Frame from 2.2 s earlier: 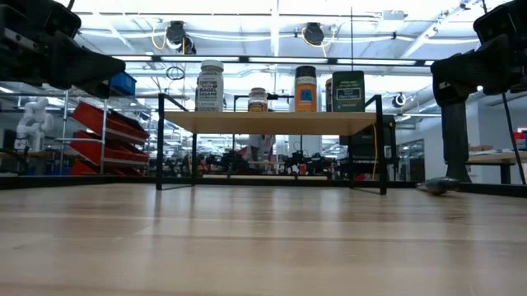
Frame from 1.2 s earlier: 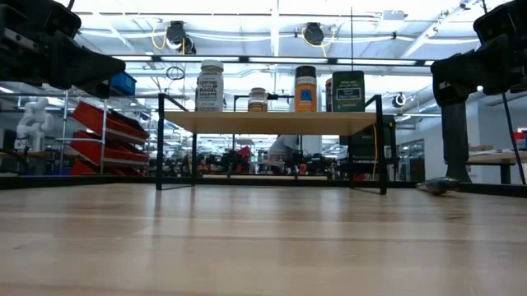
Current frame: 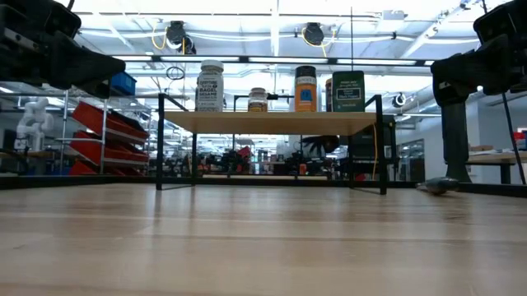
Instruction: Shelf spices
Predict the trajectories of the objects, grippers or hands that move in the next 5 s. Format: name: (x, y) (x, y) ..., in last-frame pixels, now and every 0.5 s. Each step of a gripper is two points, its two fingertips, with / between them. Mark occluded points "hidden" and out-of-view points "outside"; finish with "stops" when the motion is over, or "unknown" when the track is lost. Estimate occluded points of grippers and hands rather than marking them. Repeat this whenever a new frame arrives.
robot's left gripper: (123, 68)/(122, 67) (124, 48)/(123, 47) outside outside outside outside outside outside outside outside outside
robot's right gripper: (432, 68)/(432, 68) (432, 68)/(432, 68) (432, 68)/(432, 68) (432, 68)/(432, 68) (432, 68)/(432, 68) (432, 68)/(432, 68) (430, 61)/(430, 61) (425, 45)/(425, 45) outside outside outside

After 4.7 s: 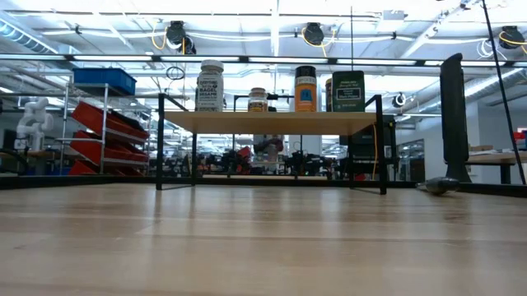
robot's left gripper: outside outside outside (208, 13)/(208, 13) outside outside (190, 7)/outside (202, 31)/(212, 29) (204, 48)/(212, 46) (202, 54)/(210, 53) (202, 62)/(209, 58)

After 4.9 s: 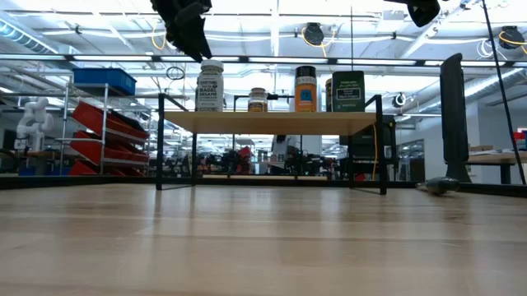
green-labelled glass spice jar: (205, 98) (205, 98) (205, 98) hidden hidden hidden hidden hidden hidden hidden (206, 84)
robot's left gripper: (201, 62)/(209, 58) (204, 66)/(208, 64) (210, 82)/(213, 80) (208, 83)/(212, 81) (209, 77)/(213, 75) (209, 76)/(215, 74) (209, 79)/(216, 75) (212, 90)/(219, 87) (212, 90)/(217, 88) (213, 90)/(216, 88) (209, 69)/(213, 66)

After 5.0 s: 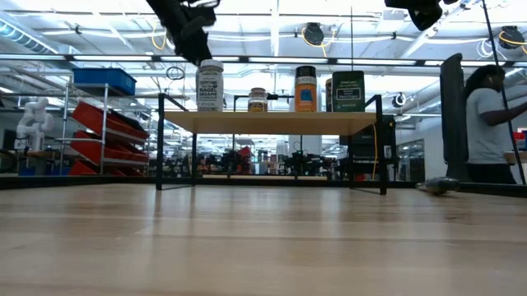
green-labelled glass spice jar: (206, 84) (205, 26) (207, 0) (192, 20) (200, 35) (230, 48) (265, 45) (250, 41) (149, 65) (29, 95) (16, 118)
robot's left gripper: (209, 69)/(213, 66) (205, 12)/(208, 5) outside outside (212, 26)/(201, 6) (240, 32)/(231, 11) (271, 28)/(267, 6) (263, 21)/outside (163, 65)/(144, 41) (72, 68)/(47, 43) (50, 114)/(21, 104)
robot's right gripper: (385, 2)/(385, 2) (385, 2)/(385, 2) (385, 1)/(385, 1) (385, 1)/(385, 1) outside (381, 10)/(381, 10) (356, 17)/(354, 22) (332, 14)/(324, 37) (325, 2)/(313, 41) outside/(302, 40) outside/(297, 35)

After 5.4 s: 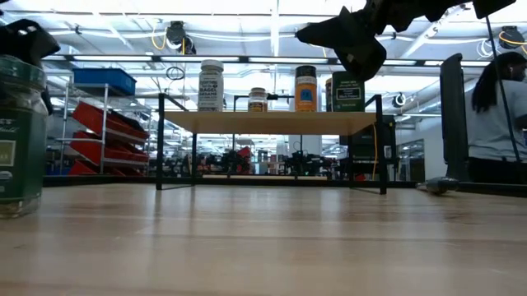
dark green rectangular tin: (348, 92) (348, 92) (348, 92) (348, 92) (348, 92) (348, 92) (348, 92) (348, 92) (348, 86) (344, 54) (331, 13)
robot's left gripper: (44, 114)/outside (44, 91)/outside (87, 64)/(64, 30) (157, 35)/(160, 14) outside outside outside outside outside outside outside
robot's right gripper: outside/(297, 35) outside/(297, 35) outside/(333, 2) (366, 12)/(361, 24) (357, 47)/(354, 57) (348, 72)/(346, 79) (347, 86)/(345, 91) (347, 88)/(347, 91) (347, 83)/(347, 87) (344, 41)/(341, 52) outside/(322, 6)

